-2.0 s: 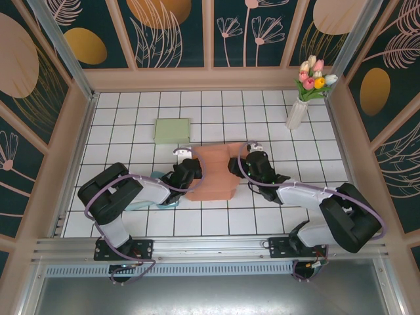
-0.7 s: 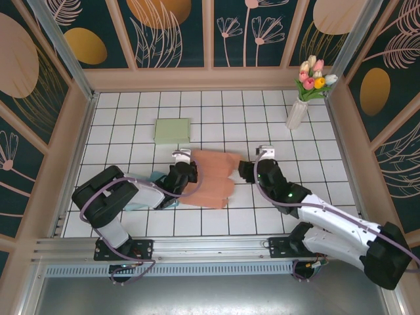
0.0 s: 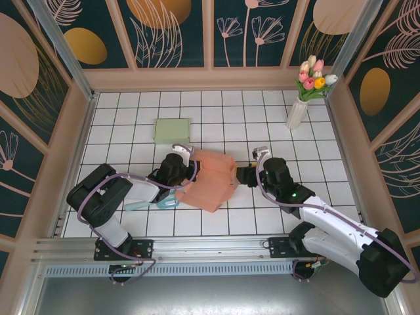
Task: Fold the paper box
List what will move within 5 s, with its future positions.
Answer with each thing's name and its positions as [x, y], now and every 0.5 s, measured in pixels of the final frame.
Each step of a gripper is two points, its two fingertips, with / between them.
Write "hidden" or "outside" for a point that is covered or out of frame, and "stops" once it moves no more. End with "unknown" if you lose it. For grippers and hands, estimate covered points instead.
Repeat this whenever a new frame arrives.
salmon pink paper box: [208, 179] [208, 178] [208, 177] [209, 175] [209, 172] [207, 172] [204, 171] [202, 168] [202, 168] [205, 174] [206, 175]
robot's left gripper: [198, 162]/[199, 162] [199, 161]/[201, 162] [200, 160]/[201, 160] [199, 160]/[200, 160] [198, 162]/[199, 162] [195, 161]/[196, 161] [192, 156]/[193, 156] [181, 157]/[182, 157] [182, 157]/[183, 157] [187, 161]/[188, 161] [190, 161]/[191, 161]
robot's right gripper: [238, 168]/[249, 165] [230, 175]/[240, 171] [226, 178]/[237, 173] [225, 171]/[235, 168] [227, 160]/[237, 157] [228, 157]/[234, 155] [227, 153]/[234, 152] [220, 167]/[231, 163] [228, 156]/[240, 152] [230, 166]/[240, 162] [224, 170]/[230, 165]

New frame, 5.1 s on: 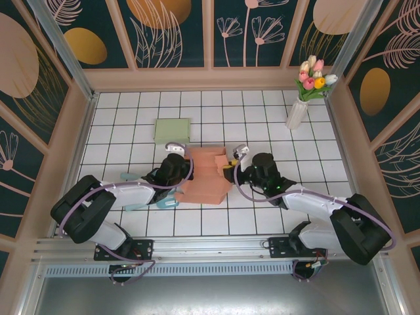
salmon pink paper box: [206, 175] [205, 172] [204, 170] [203, 169] [201, 168] [201, 165] [198, 167] [207, 158] [207, 171] [201, 179] [203, 173]
robot's left gripper: [190, 161]/[191, 161] [189, 162]/[190, 162] [185, 157]/[186, 157] [177, 159]/[178, 159] [174, 159]/[175, 159] [173, 158]/[175, 157] [175, 156]/[176, 156] [194, 134]/[195, 135] [202, 160]/[202, 161] [201, 163]/[201, 164] [207, 148]/[207, 153]
robot's right gripper: [223, 167]/[230, 163] [223, 158]/[228, 155] [226, 149]/[228, 148] [217, 152]/[224, 150] [215, 156]/[222, 154] [215, 149]/[216, 149] [219, 156]/[229, 153] [264, 154]/[276, 152] [273, 166]/[283, 163] [270, 169]/[280, 165] [270, 169]/[280, 165]

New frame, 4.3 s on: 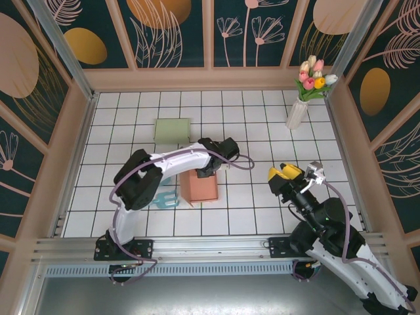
salmon pink paper box: [200, 182] [203, 175] [205, 169] [207, 164] [207, 164] [212, 164] [216, 168] [219, 174] [221, 179] stops
robot's left gripper: [199, 164]/[199, 165] [205, 155]/[205, 157] [208, 141]/[208, 152] [206, 112]/[217, 120] [178, 138]/[193, 140] [199, 147]/[200, 148] [216, 147]/[216, 148] [221, 156]/[222, 158] stops
robot's right gripper: [271, 168]/[281, 164] [270, 169]/[279, 165] [270, 168]/[280, 165] [270, 169]/[280, 165] [262, 170]/[273, 166] [254, 170]/[266, 166] [242, 168]/[254, 166] [247, 175]/[255, 175] [246, 183]/[249, 184] [241, 187]/[246, 188] [247, 181]/[253, 182]

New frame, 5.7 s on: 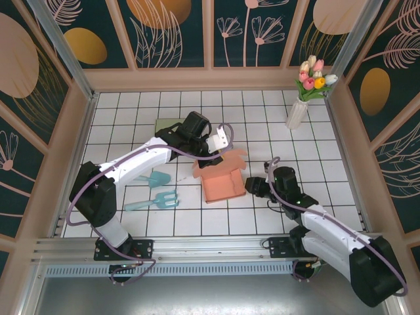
salmon pink paper box: [222, 177] [222, 176] [222, 174] [222, 171] [220, 168] [222, 171] [224, 176] [221, 183] [220, 187] [219, 189] [219, 192]
robot's left gripper: [222, 157]/[223, 159] [222, 157]/[223, 159] [224, 156]/[225, 157] [225, 154]/[225, 154] [222, 152]/[222, 153] [223, 154]/[224, 154] [224, 154]/[224, 155] [221, 165]/[221, 166] [219, 167]/[219, 168] [217, 171]/[217, 172] [216, 175]/[216, 177]
robot's right gripper: [246, 181]/[252, 182] [242, 185]/[246, 185] [242, 184]/[243, 184] [238, 179]/[240, 178] [238, 177]/[240, 177] [238, 181]/[244, 179] [239, 172]/[252, 171] [254, 163]/[267, 161] [237, 173]/[244, 167] [232, 176]/[237, 170] [230, 181]/[233, 174]

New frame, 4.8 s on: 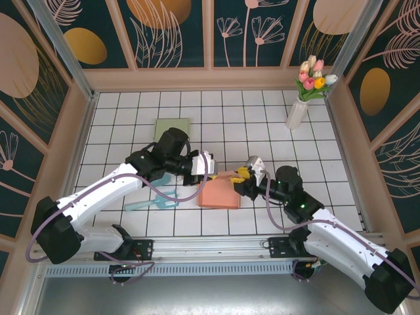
salmon pink paper box: [219, 190] [217, 194] [218, 184] [219, 178] [217, 180] [215, 174] [211, 180] [206, 180] [207, 178] [211, 176] [214, 176]
robot's left gripper: [217, 174]/[217, 175] [216, 176]/[215, 177] [212, 155]/[215, 165] [161, 141]/[174, 142] [178, 140]/[188, 143] [186, 144]/[194, 146] [185, 157]/[192, 159] [182, 165]/[189, 166] [161, 163]/[169, 162] [170, 153]/[179, 152] [187, 159]/[196, 159]
robot's right gripper: [230, 179]/[235, 173] [230, 181]/[230, 181] [232, 174]/[232, 173] [238, 169]/[238, 169] [234, 172]/[234, 171] [231, 168]/[231, 168] [227, 174]/[227, 174] [224, 178]/[224, 178] [221, 180]/[221, 180] [223, 188]/[224, 182] [223, 191]/[225, 183]

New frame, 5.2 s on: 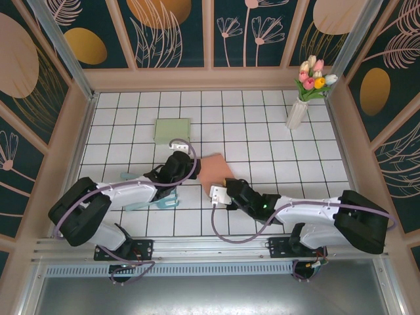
salmon pink paper box: [214, 176] [214, 176] [215, 177] [217, 178] [217, 180] [215, 182] [213, 182] [211, 183] [213, 180] [217, 172] [217, 168]
robot's left gripper: [188, 160]/[197, 161] [189, 161]/[197, 162] [189, 163]/[197, 164] [191, 168]/[199, 168] [189, 171]/[197, 172] [189, 171]/[197, 171] [188, 170]/[196, 170] [188, 168]/[197, 168] [189, 169]/[197, 168] [190, 171]/[199, 172] [185, 161]/[199, 161]
robot's right gripper: [223, 190]/[225, 182] [226, 177]/[236, 169] [234, 179]/[245, 186] [233, 177]/[243, 185] [232, 179]/[243, 187] [228, 183]/[238, 193] [227, 189]/[236, 199] [226, 190]/[234, 200] [220, 185]/[229, 195] [224, 173]/[233, 180] [227, 168]/[237, 171]

